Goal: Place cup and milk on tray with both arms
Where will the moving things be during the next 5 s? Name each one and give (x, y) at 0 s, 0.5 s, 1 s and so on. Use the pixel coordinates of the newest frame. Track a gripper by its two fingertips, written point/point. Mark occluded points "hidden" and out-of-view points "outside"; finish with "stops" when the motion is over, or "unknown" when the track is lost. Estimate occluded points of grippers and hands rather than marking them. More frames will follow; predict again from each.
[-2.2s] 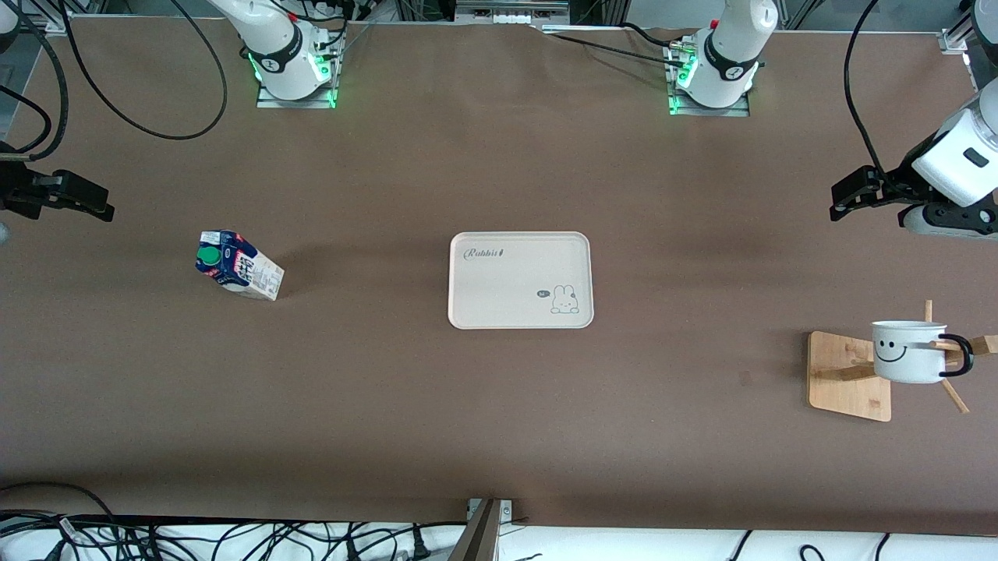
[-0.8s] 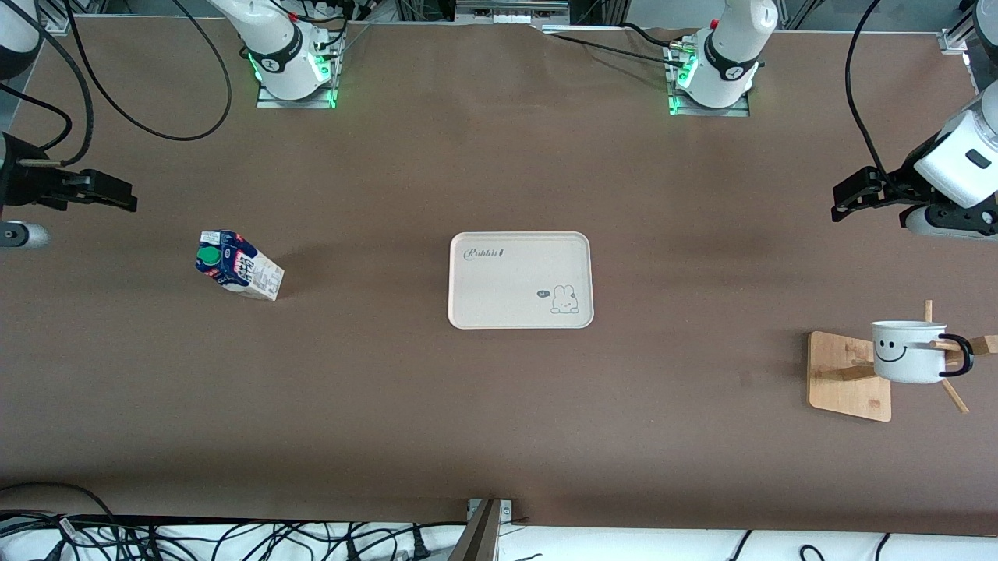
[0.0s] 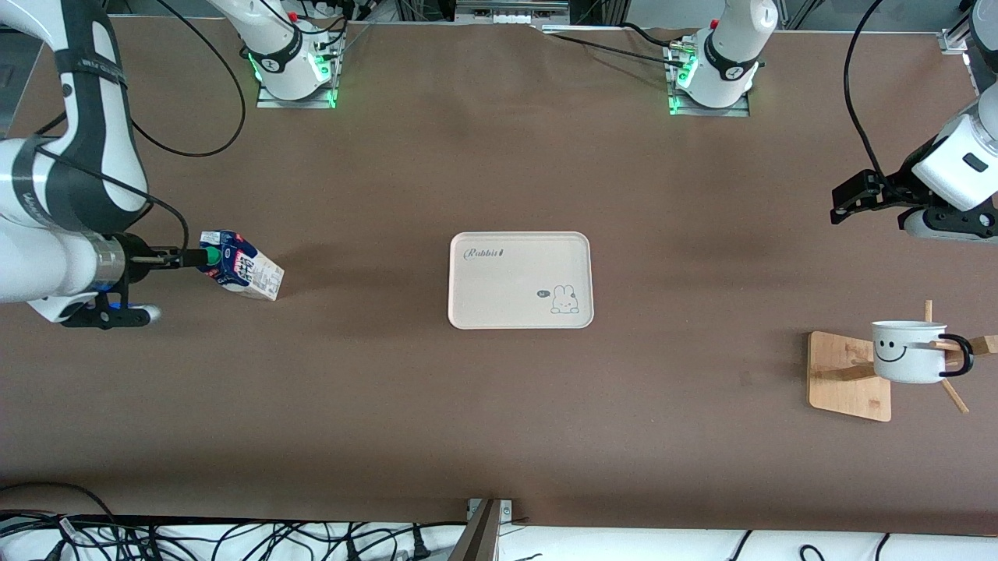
robot's left gripper: (834, 219)/(896, 224) (838, 219)/(900, 224) (866, 259)/(928, 261) (863, 261)/(924, 262) (848, 283)/(904, 282) (844, 309)/(901, 308) (837, 320)/(892, 320) (834, 336)/(889, 336) (852, 345)/(876, 345) (867, 348)/(873, 348) (867, 347)/(873, 347)
robot's right gripper: (150, 255)/(201, 255) (166, 262)/(215, 262) (178, 259)/(225, 260) (186, 257)/(231, 257) (188, 254)/(234, 255) (189, 252)/(234, 252) (184, 255)/(228, 257) (189, 255)/(233, 257) (202, 255)/(228, 256) (201, 255)/(227, 256) (194, 249)/(221, 250)

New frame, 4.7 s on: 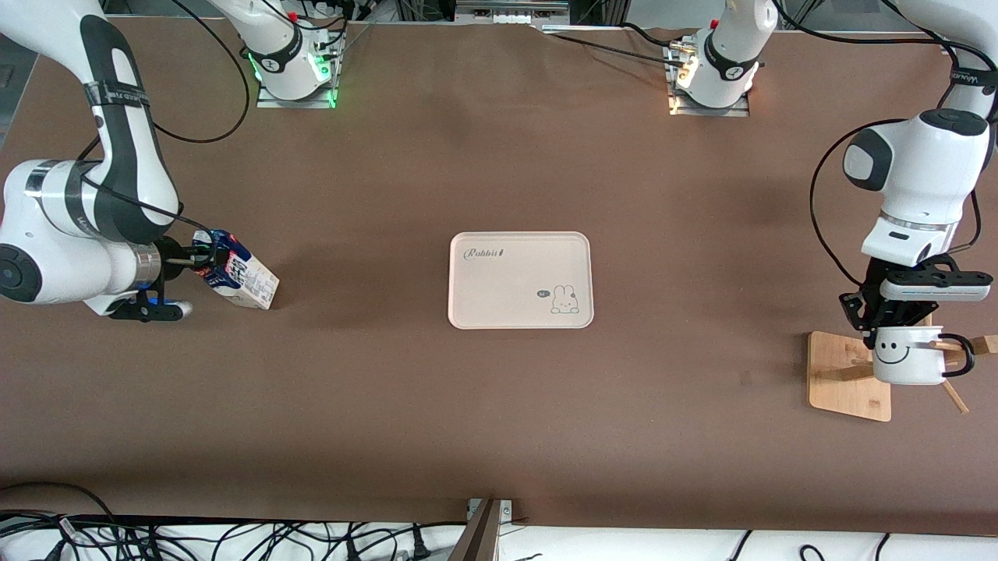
blue and white milk carton: (235, 270) (232, 262) (282, 254) (367, 246) (411, 234) (428, 223) (433, 226) (446, 239) (465, 254) stops
white smiley mug: (912, 355) (903, 352) (861, 345) (839, 318) (824, 293) (804, 281) (780, 284) (771, 289) stops
robot's left gripper: (868, 348)/(874, 348) (859, 344)/(865, 344) (817, 332)/(824, 333) (798, 299)/(804, 300) (797, 263)/(802, 265) (785, 250)/(790, 252) (768, 254)/(773, 256) (751, 261)/(756, 264) stops
robot's right gripper: (199, 253)/(225, 254) (193, 245)/(220, 246) (242, 232)/(268, 234) (331, 216)/(359, 216) (385, 196)/(414, 190) (396, 185)/(423, 179) (395, 200)/(421, 193) (443, 212)/(466, 203) (443, 235)/(466, 228) (442, 241)/(467, 234) (430, 244)/(475, 232)

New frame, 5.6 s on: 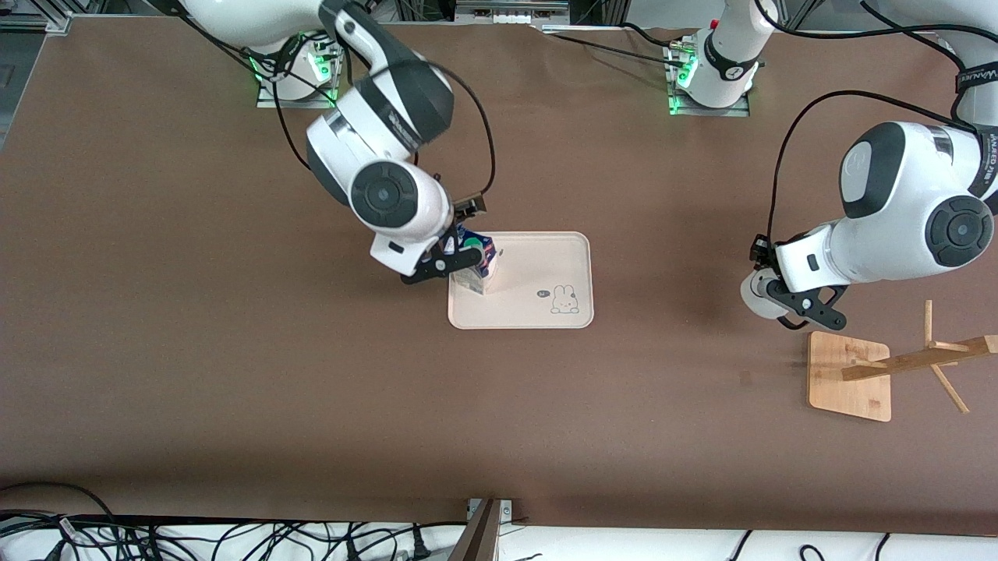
white smiley mug: (770, 295) (765, 295) (699, 282) (648, 276) (616, 275) (585, 274) (572, 274) stops
robot's left gripper: (755, 265)/(760, 267) (755, 265)/(760, 267) (693, 254)/(698, 257) (600, 243)/(604, 246) (565, 241)/(569, 244) (559, 250)/(563, 252) (556, 252)/(560, 254) (555, 251)/(559, 253) (554, 252)/(562, 257) (543, 249)/(565, 263) (588, 249)/(634, 270)
robot's right gripper: (422, 229)/(469, 215) (333, 176)/(393, 168) (92, 191)/(161, 198) (80, 201)/(146, 211) (28, 201)/(88, 215) (26, 221)/(91, 231) (31, 225)/(99, 231) (38, 226)/(106, 231) (32, 226)/(100, 230) (13, 226)/(83, 227) (15, 226)/(85, 227)

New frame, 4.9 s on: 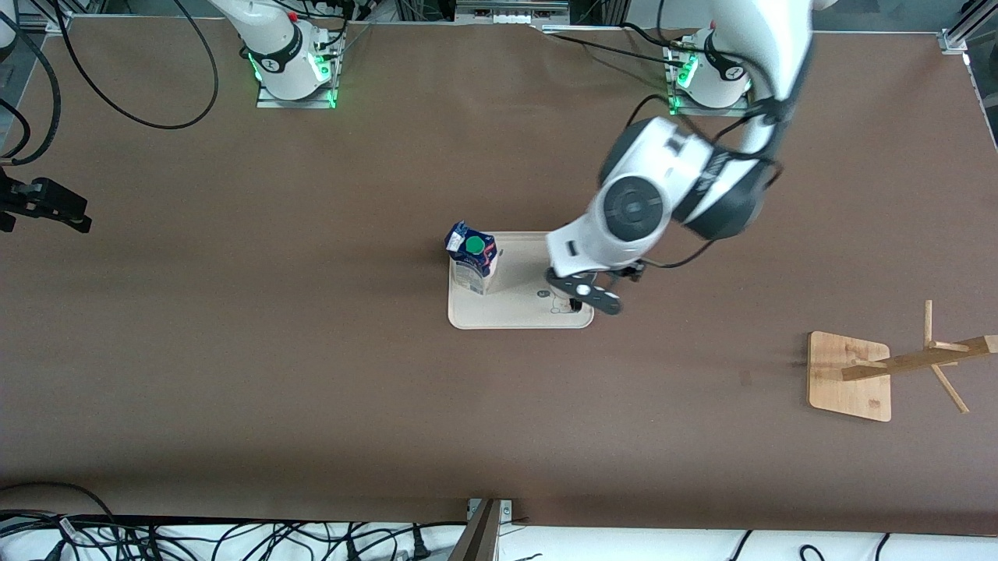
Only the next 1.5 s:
robot's left gripper: (572, 248)/(615, 270) (753, 246)/(812, 255) (825, 206)/(886, 207) (826, 208)/(887, 209)
robot's right gripper: (14, 226)/(85, 227) (30, 221)/(98, 224) (48, 214)/(110, 221) (48, 216)/(112, 216)

